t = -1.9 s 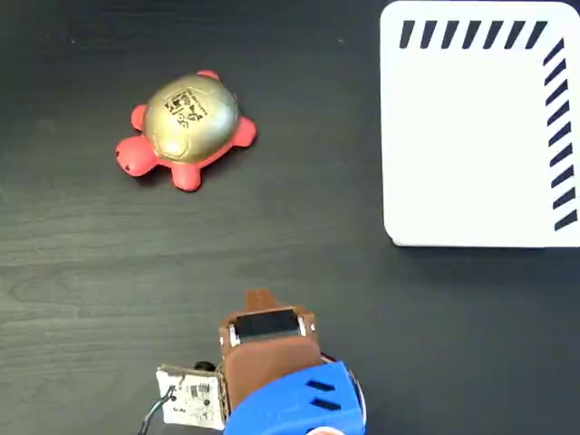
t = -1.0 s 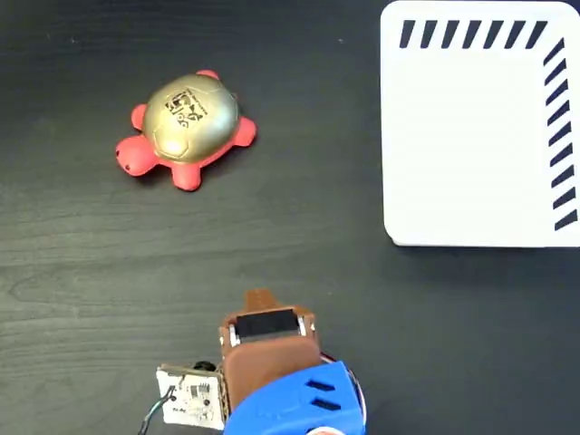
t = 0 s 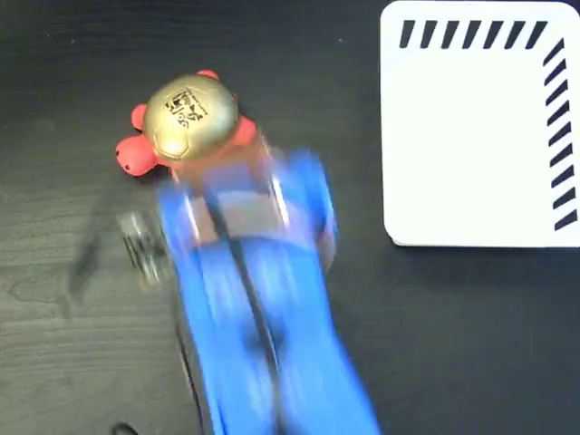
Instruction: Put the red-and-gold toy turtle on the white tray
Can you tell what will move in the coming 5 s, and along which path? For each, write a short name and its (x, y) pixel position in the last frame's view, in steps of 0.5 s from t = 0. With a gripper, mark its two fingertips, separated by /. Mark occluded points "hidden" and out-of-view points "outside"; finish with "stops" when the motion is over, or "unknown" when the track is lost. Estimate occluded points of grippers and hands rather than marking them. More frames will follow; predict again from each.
red-and-gold toy turtle: (187, 129) (187, 129) (187, 129) (187, 129) (187, 129) (187, 129) (188, 129) (196, 127) (197, 116) (199, 92) (258, 65)
brown robot gripper: (213, 160)/(219, 172) (175, 82)/(188, 112) (162, 75)/(193, 126) (184, 79)/(222, 143) (198, 81)/(234, 151) (196, 84)/(232, 156) (194, 87)/(228, 157) (190, 89)/(222, 155) (185, 78)/(216, 144) (188, 52)/(216, 120) (256, 22)/(274, 96)

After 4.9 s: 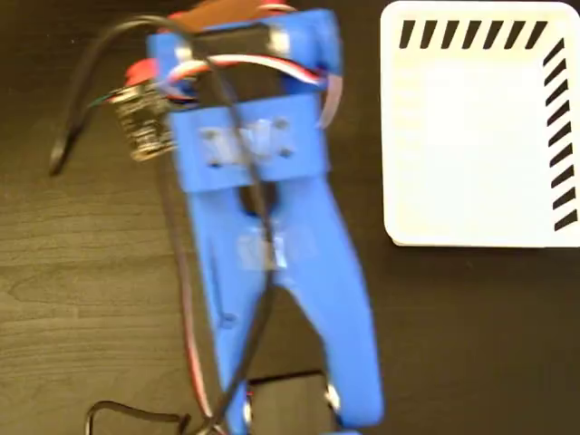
red-and-gold toy turtle: (222, 63) (359, 70) (448, 89) (470, 92) (489, 93) (491, 99) (485, 102) stops
brown robot gripper: (217, 21)/(239, 93) (365, 26)/(370, 102) (465, 48)/(453, 121) (489, 54)/(472, 125) (507, 56)/(489, 127) (508, 60)/(488, 139) (461, 50)/(445, 125) (387, 31)/(378, 83) (313, 12)/(312, 41) (279, 63)/(282, 80) (272, 162)/(275, 174)

